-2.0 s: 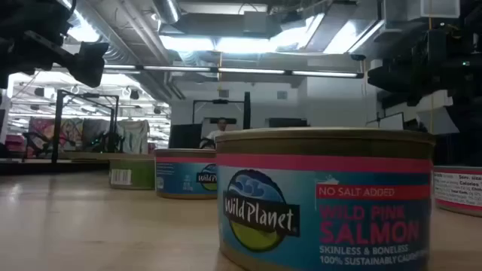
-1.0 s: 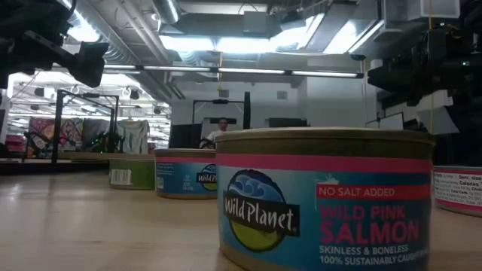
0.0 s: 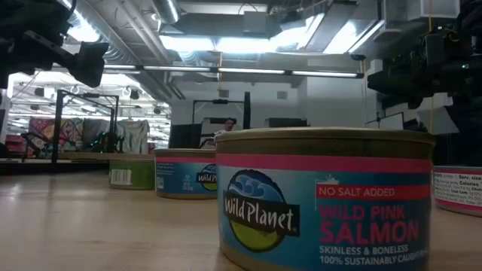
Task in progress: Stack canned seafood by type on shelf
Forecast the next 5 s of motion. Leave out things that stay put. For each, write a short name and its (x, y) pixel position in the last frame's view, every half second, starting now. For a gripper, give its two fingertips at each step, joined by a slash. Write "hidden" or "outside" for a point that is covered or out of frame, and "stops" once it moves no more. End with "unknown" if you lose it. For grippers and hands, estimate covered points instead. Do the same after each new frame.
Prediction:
robot's left gripper: (105, 43)/(51, 7) (106, 44)/(54, 9) (117, 36)/(76, 6) (133, 46)/(119, 16) (146, 43)/(135, 12) (163, 45)/(156, 16) (201, 49)/(202, 26) (231, 63)/(237, 47) (231, 66)/(237, 50) (233, 60)/(237, 46) (236, 42)/(237, 33)
robot's right gripper: (368, 82)/(368, 88) (368, 82)/(368, 88) (368, 82)/(368, 88) (373, 65)/(373, 71) (353, 63)/(353, 68) (320, 80)/(317, 84) (334, 106)/(316, 100) (332, 137)/(317, 129) (327, 148)/(317, 142) (319, 144)/(317, 142) (321, 146)/(321, 146)

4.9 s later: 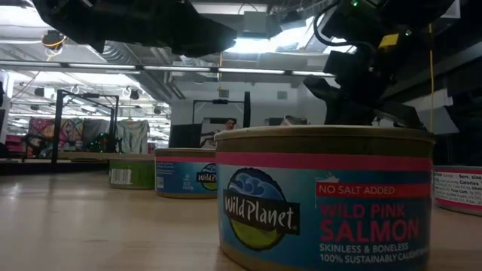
pink-labeled seafood can: (299, 135) (297, 135) (297, 135) (297, 135) (297, 135) (297, 135) (297, 135) (297, 137) (296, 138) (290, 116) (250, 84)
robot's left gripper: (236, 43)/(236, 35) (247, 38)/(250, 29) (273, 87)/(291, 59) (252, 130)/(277, 102) (262, 144)/(287, 114) (263, 142)/(287, 113) (273, 153)/(297, 123) (278, 152)/(295, 130) (280, 149)/(294, 131) (271, 128)/(284, 110) (226, 83)/(236, 66)
robot's right gripper: (321, 147)/(321, 147) (320, 145)/(320, 145) (320, 145)/(320, 145) (320, 145)/(320, 145) (320, 145)/(320, 145) (320, 145)/(320, 145) (320, 145)/(320, 145) (320, 145)/(320, 145) (322, 146)/(317, 142) (318, 120)/(307, 114) (330, 94)/(319, 90)

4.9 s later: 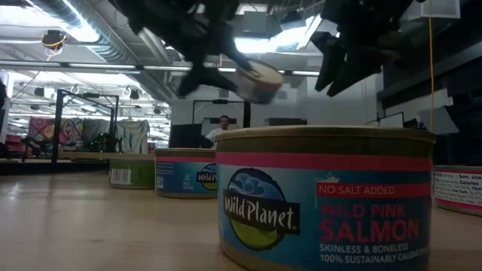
pink-labeled seafood can: (258, 81) (215, 93) (218, 132) (219, 137) (219, 142) stops
robot's left gripper: (238, 88)/(249, 70) (196, 94)/(209, 80) (208, 132)/(222, 120) (207, 140)/(219, 128) (202, 144)/(218, 131) (195, 144)/(212, 126) (204, 136)/(214, 114) (208, 133)/(215, 110) (211, 129)/(216, 102) (233, 114)/(235, 84) (237, 113)/(238, 83)
robot's right gripper: (329, 95)/(318, 91) (330, 96)/(319, 91) (330, 96)/(319, 91) (330, 96)/(319, 91) (330, 96)/(319, 91) (331, 96)/(319, 92) (333, 94)/(323, 92) (342, 98)/(331, 98) (332, 108)/(328, 112) (327, 146)/(325, 151) (332, 165)/(328, 168)

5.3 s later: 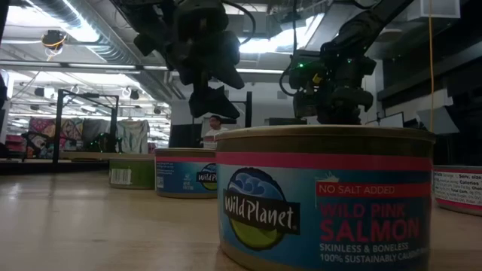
robot's left gripper: (237, 114)/(240, 86) (267, 88)/(268, 67) (267, 89)/(269, 71) (266, 91)/(270, 74) (262, 103)/(273, 83) (271, 130)/(286, 111) (268, 136)/(285, 118) (264, 147)/(282, 129) (269, 153)/(288, 134) stops
robot's right gripper: (331, 165)/(330, 167) (330, 166)/(330, 166) (329, 165)/(329, 165) (312, 152)/(312, 152) (310, 148)/(310, 148) (309, 148)/(309, 148) (305, 145)/(305, 145) (302, 144)/(302, 144) (297, 143)/(297, 143) (294, 140)/(294, 140) (290, 137)/(290, 137)

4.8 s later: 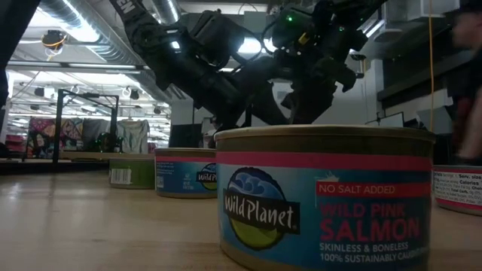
teal-labeled silver can: hidden hidden hidden hidden (255, 136) (247, 117) (232, 103) (185, 107) (181, 120) (177, 133) (181, 136)
robot's left gripper: (272, 152)/(290, 132) (273, 153)/(290, 131) (269, 158)/(286, 135) (270, 156)/(282, 141) (272, 153)/(280, 141) (269, 140)/(277, 125) (225, 94)/(231, 79) (183, 104)/(192, 96) (177, 128)/(186, 121) (174, 135)/(184, 128) (180, 133)/(190, 126)
robot's right gripper: (290, 137)/(290, 137) (285, 134)/(285, 134) (282, 133)/(282, 133) (277, 131)/(277, 131) (276, 130)/(274, 130) (289, 88)/(283, 91) (309, 59)/(303, 60) (320, 55)/(315, 56) (323, 88)/(320, 87) (320, 92)/(316, 91) (320, 92)/(316, 91)

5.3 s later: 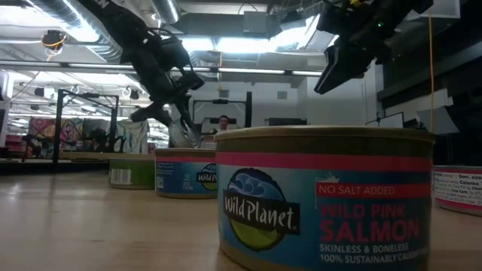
teal-labeled silver can: (185, 136) (181, 136) (178, 136) (177, 137) (176, 139) (178, 143) (179, 148) stops
robot's left gripper: (180, 133)/(191, 127) (180, 134)/(190, 128) (172, 137)/(183, 131) (170, 138)/(180, 132) (167, 139)/(178, 133) (160, 141)/(179, 133) (181, 132)/(197, 121) (200, 110)/(210, 93) (228, 89)/(224, 76) (246, 124)/(242, 120) (191, 156)/(188, 157)

